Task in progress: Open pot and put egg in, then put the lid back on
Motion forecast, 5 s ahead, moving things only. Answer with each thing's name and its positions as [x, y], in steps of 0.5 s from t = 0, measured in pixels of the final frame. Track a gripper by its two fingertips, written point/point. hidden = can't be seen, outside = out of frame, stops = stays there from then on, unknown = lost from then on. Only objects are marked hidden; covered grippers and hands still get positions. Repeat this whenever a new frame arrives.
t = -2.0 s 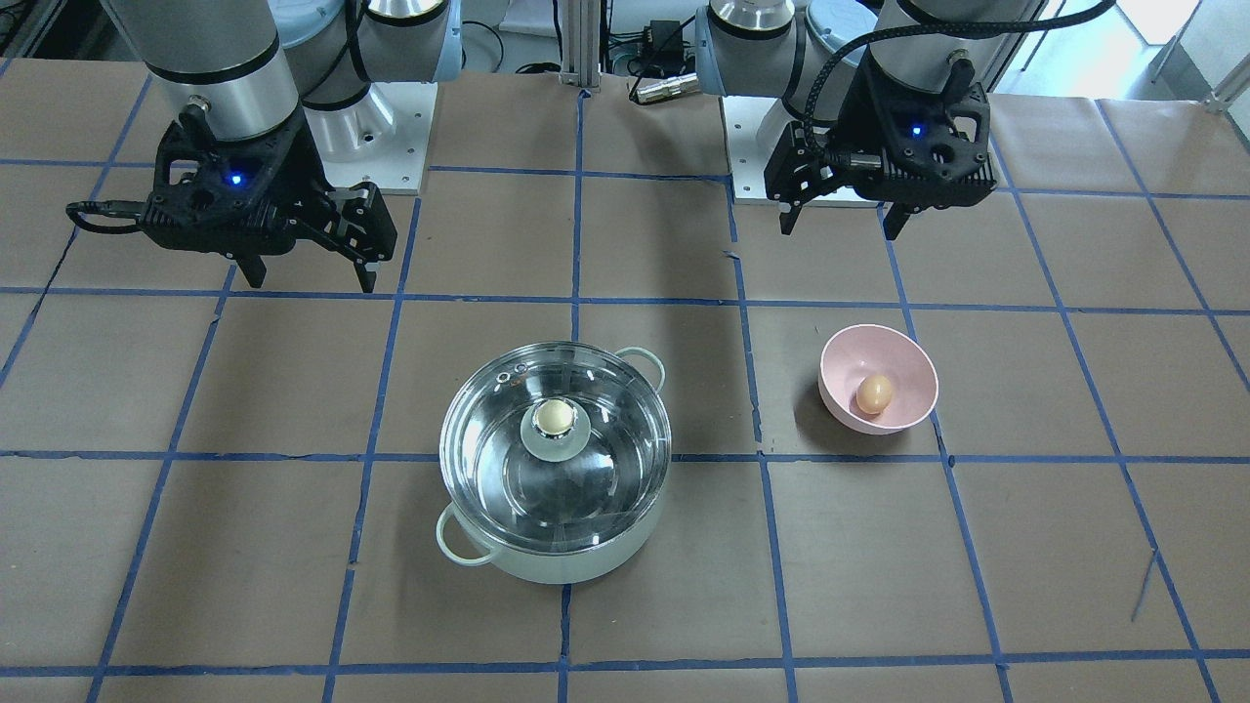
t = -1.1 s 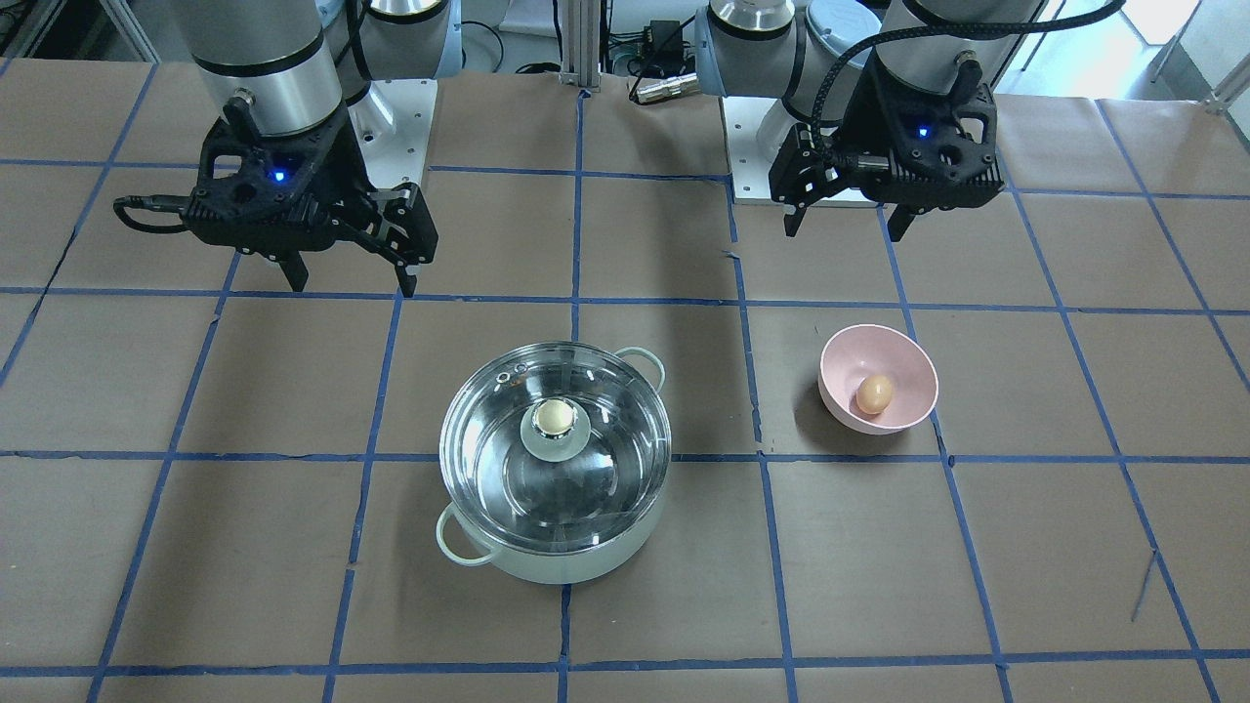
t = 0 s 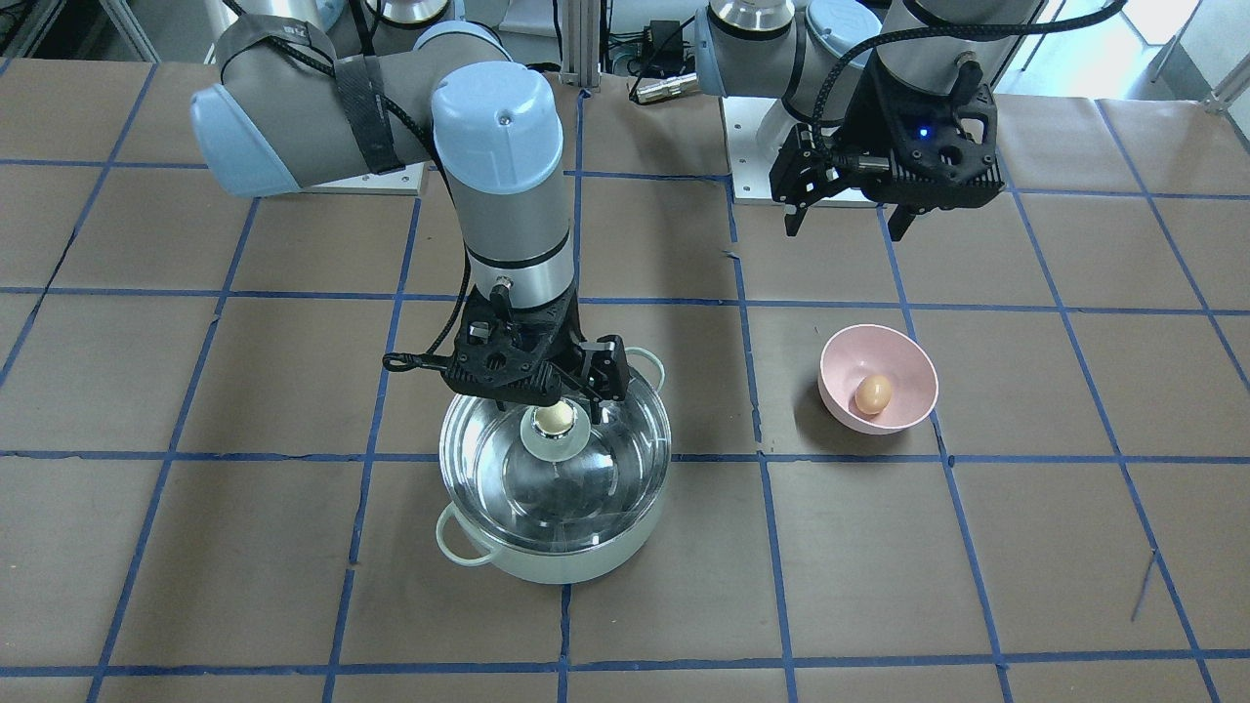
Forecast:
glass pot lid: [557, 445] [562, 448] [555, 439] [419, 361] [290, 286] [276, 271] stops
robot's left gripper: [887, 235]/[793, 230] [885, 235]/[792, 230] [885, 235]/[792, 230] [894, 238]/[801, 233] [956, 282]/[874, 279] [945, 357]/[873, 352] [911, 387]/[846, 381] [903, 383]/[840, 378] stops
robot's right gripper: [594, 418]/[509, 405] [603, 426]/[530, 414] [586, 410]/[540, 404] [506, 325]/[455, 319] [316, 247]/[259, 242] [296, 232]/[242, 228] stops

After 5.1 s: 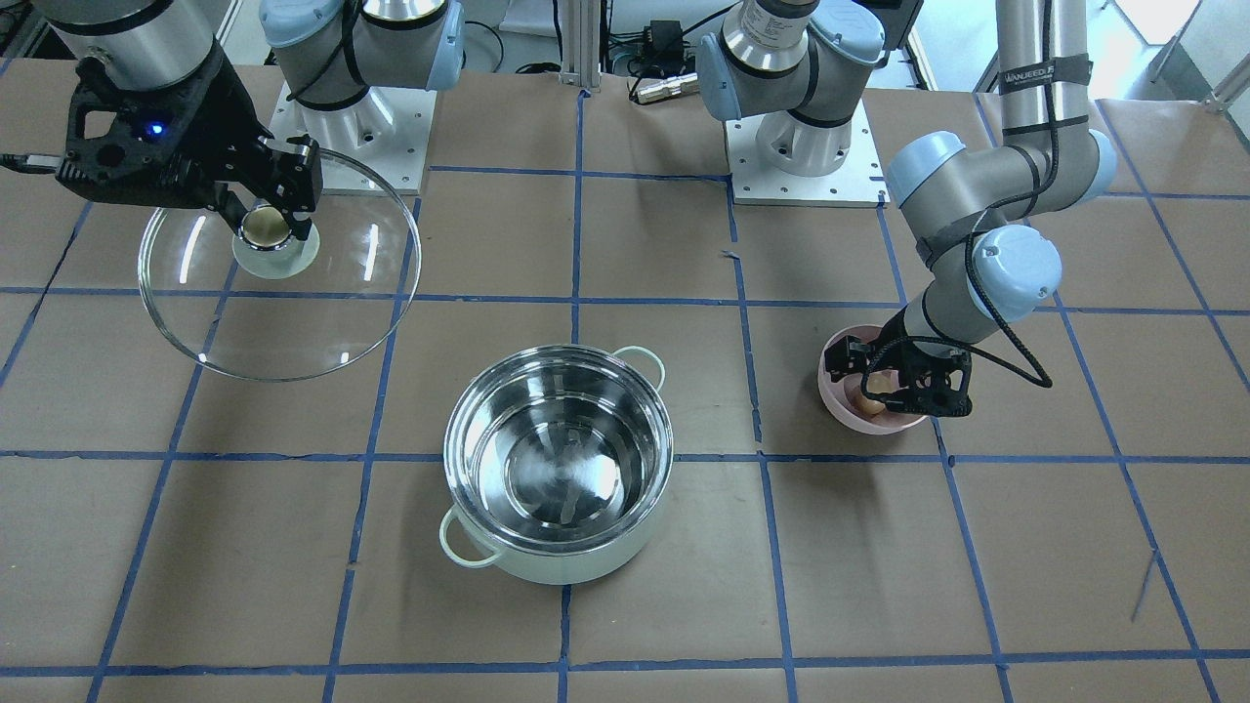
brown egg: [873, 394] [871, 394] [870, 394] [869, 395] [870, 395] [871, 396] [836, 400] [742, 409] [648, 419] [576, 430] [562, 443]
robot's left gripper: [894, 380]/[832, 375] [882, 382]/[840, 379] [874, 382]/[846, 380] [875, 383]/[846, 380] [876, 383]/[847, 381] [876, 383]/[848, 381] [895, 369]/[864, 367] [882, 360]/[848, 357] [718, 380]/[679, 378] [586, 419]/[548, 416] [599, 412]/[543, 406]

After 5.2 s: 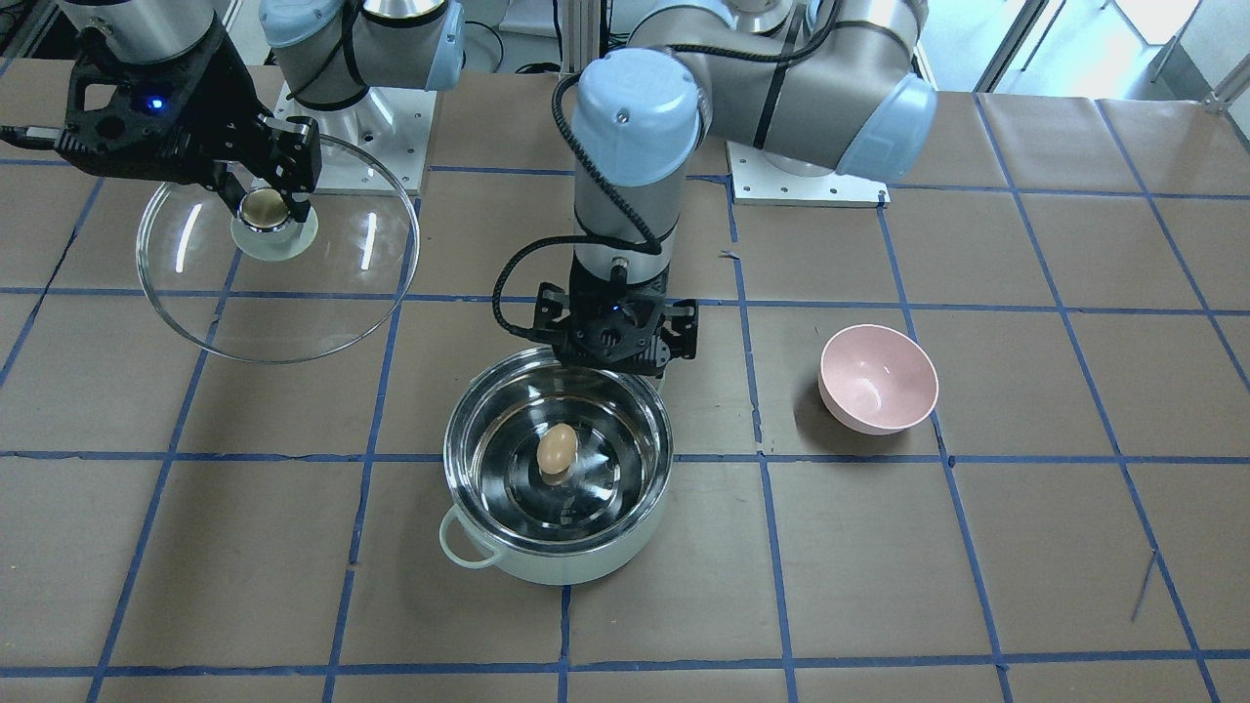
glass pot lid: [277, 248] [298, 268] [349, 300] [469, 361] [516, 397] [547, 415] [561, 428] [564, 436] [563, 442] stops
brown egg: [557, 449] [558, 447] [559, 437] [560, 409] [557, 408] hidden hidden hidden hidden hidden hidden
robot's left gripper: [652, 370]/[576, 361] [781, 251]/[690, 242] [841, 241]/[749, 236] [854, 234]/[761, 228] stops
robot's right gripper: [302, 213]/[249, 208] [311, 216]/[259, 211] [378, 273]/[326, 267] [504, 331]/[454, 323] [540, 355]/[490, 347] [580, 385]/[533, 377] [589, 402]/[543, 395] [591, 410]/[546, 405] [591, 416]/[546, 411] stops

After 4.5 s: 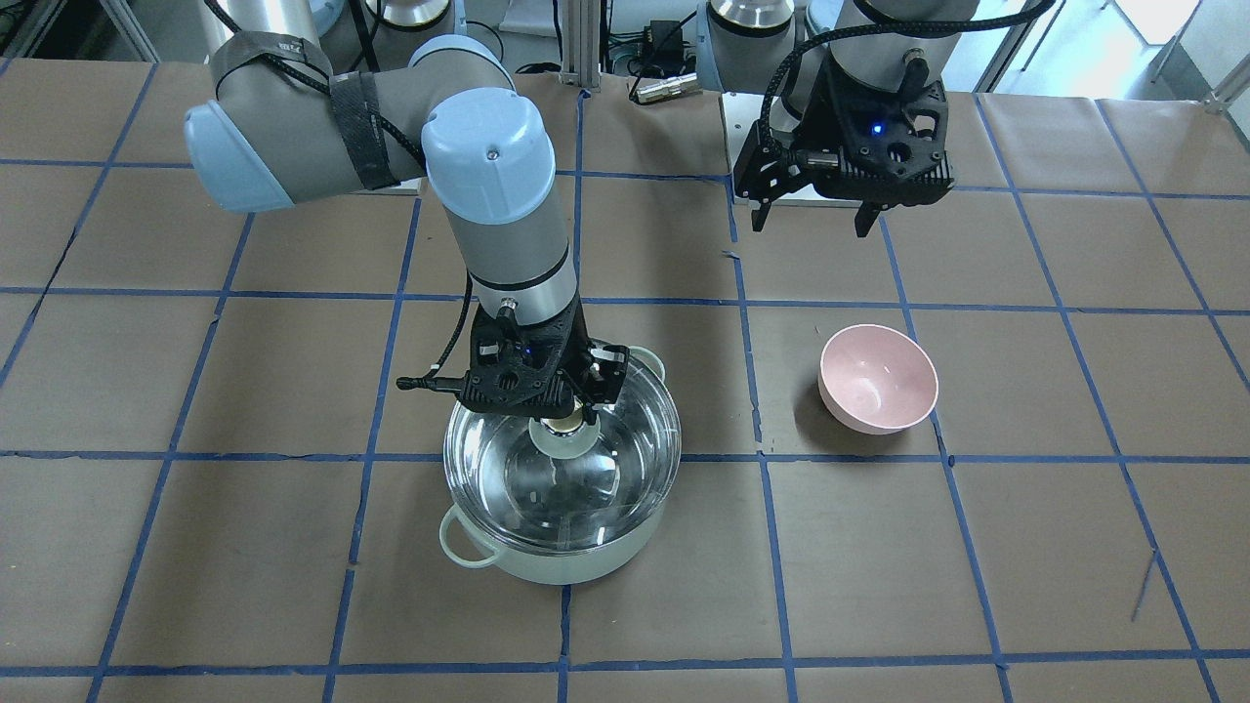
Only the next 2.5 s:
robot's right gripper: [588, 417]/[543, 413] [586, 418]/[541, 414] [585, 415]/[540, 412] [584, 415]/[537, 411] [583, 418]/[511, 411] [433, 340]/[344, 329]

